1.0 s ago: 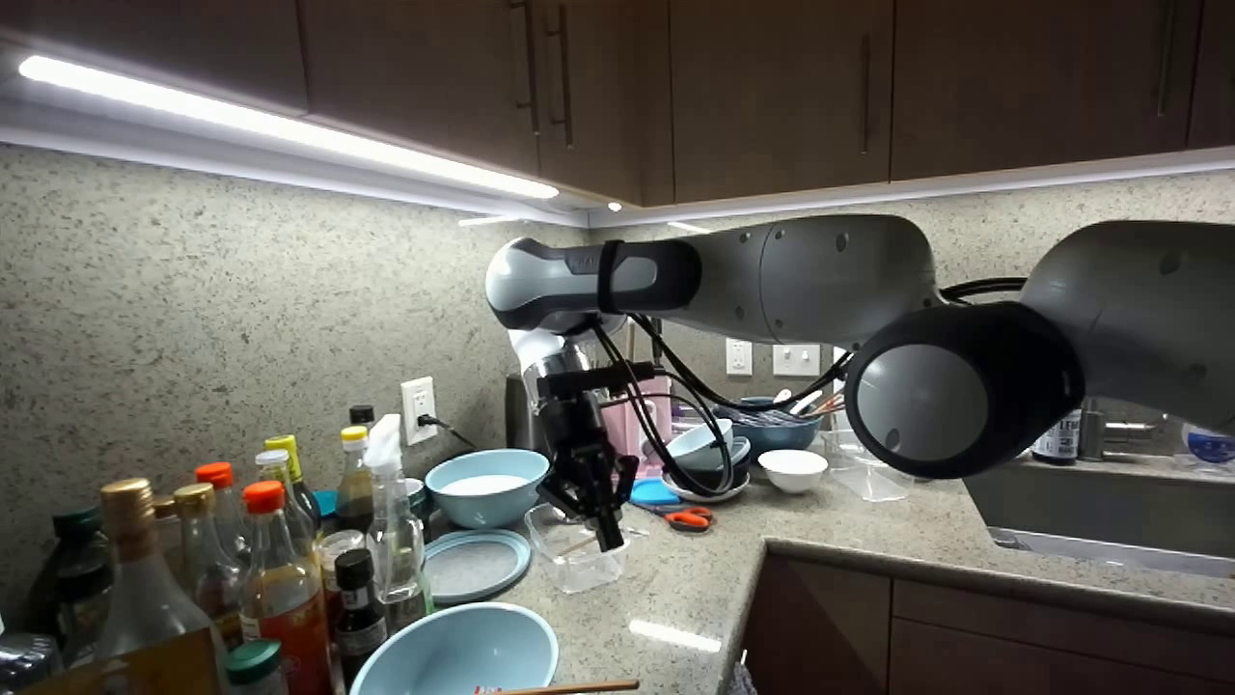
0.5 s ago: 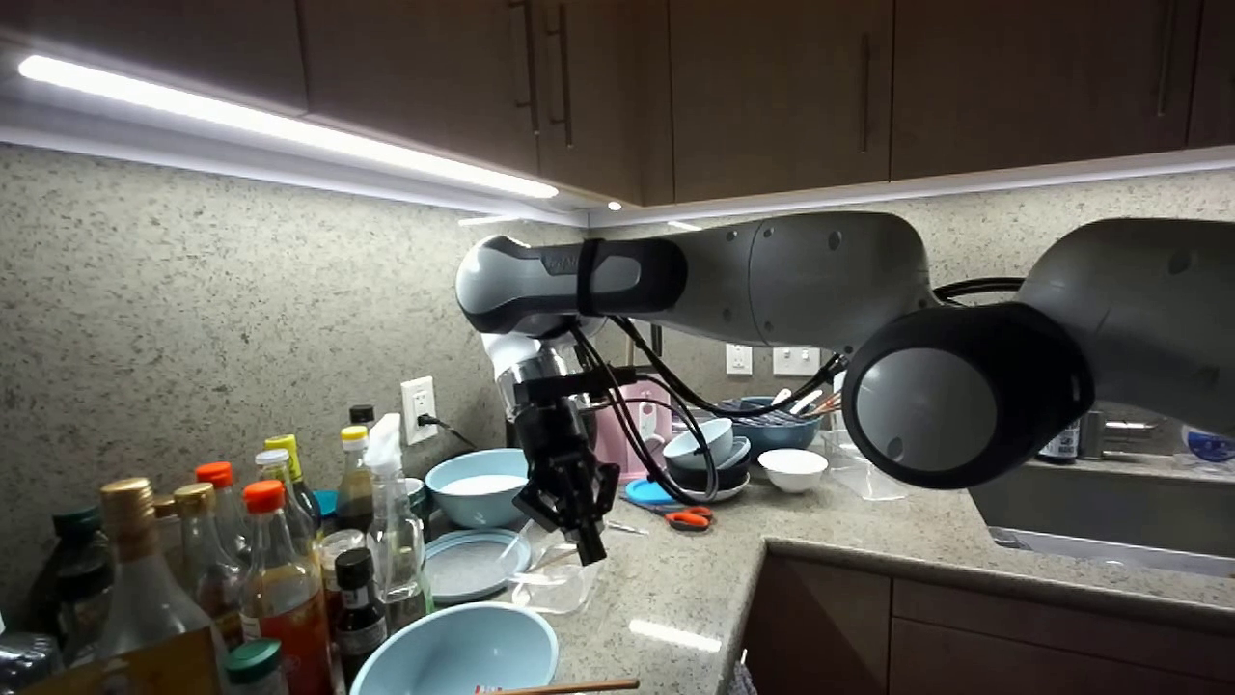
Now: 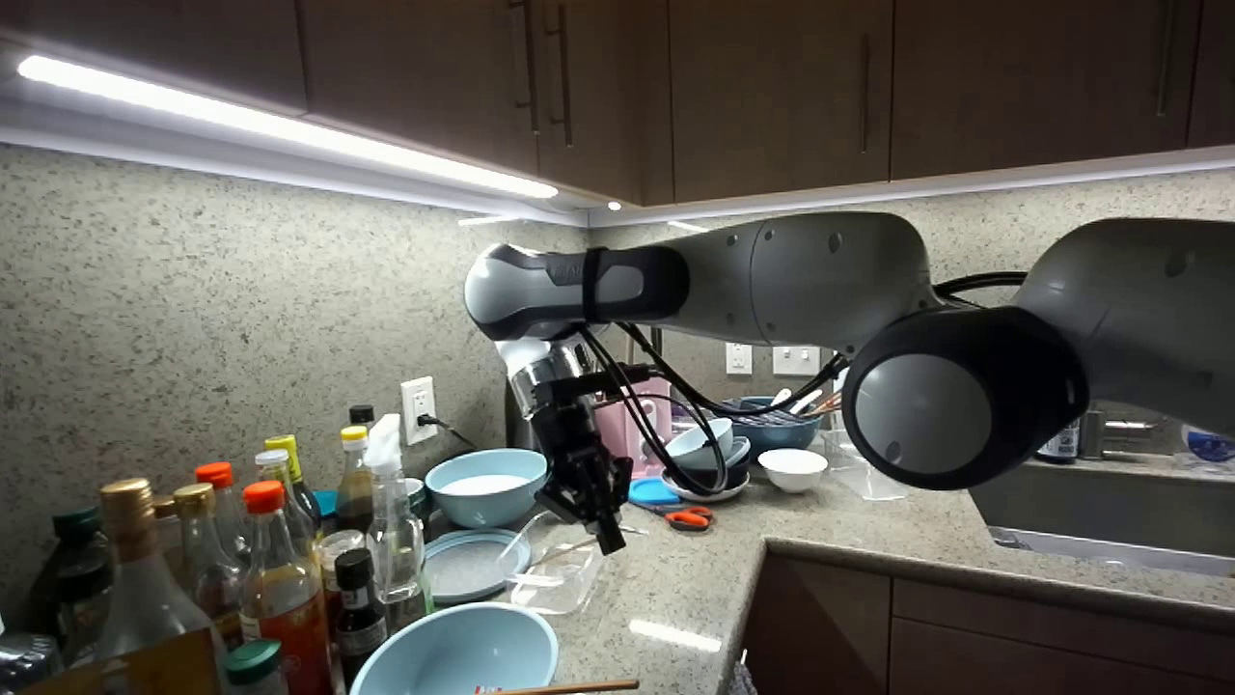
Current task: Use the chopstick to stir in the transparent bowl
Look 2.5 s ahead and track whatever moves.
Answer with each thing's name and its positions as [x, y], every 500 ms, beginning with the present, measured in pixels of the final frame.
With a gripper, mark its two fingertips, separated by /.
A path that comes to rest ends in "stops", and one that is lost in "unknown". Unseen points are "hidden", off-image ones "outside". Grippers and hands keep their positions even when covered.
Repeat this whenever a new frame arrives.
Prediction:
gripper: [620, 549]/[615, 552] [637, 536]/[633, 539] [624, 535]/[620, 538] [598, 578]/[593, 581] [608, 572]/[579, 590] [597, 518]/[540, 552]

